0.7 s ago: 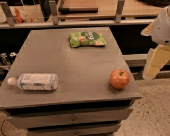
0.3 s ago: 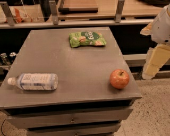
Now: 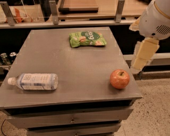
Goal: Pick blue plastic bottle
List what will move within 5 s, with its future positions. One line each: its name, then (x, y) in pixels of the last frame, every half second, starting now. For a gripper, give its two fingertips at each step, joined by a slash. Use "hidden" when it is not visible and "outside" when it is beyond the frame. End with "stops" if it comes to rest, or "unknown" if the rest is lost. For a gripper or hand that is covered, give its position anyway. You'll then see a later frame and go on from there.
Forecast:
robot gripper: (134, 72)/(130, 28) (111, 64)/(108, 25) (98, 63)/(97, 27) (90, 66)/(90, 30) (76, 68)/(78, 32) (61, 72)/(63, 35) (48, 78)/(49, 40) (43, 84)/(45, 47) (39, 90)/(41, 54) (35, 93)/(38, 60) (34, 90)/(36, 66)

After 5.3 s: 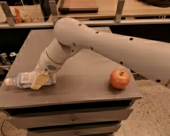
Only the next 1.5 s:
clear blue plastic bottle: (32, 79) (34, 76) (38, 69) (40, 63)
robot gripper: (34, 87)/(35, 70) (37, 83)/(37, 67) (41, 77)/(42, 61) (44, 70)/(44, 53)

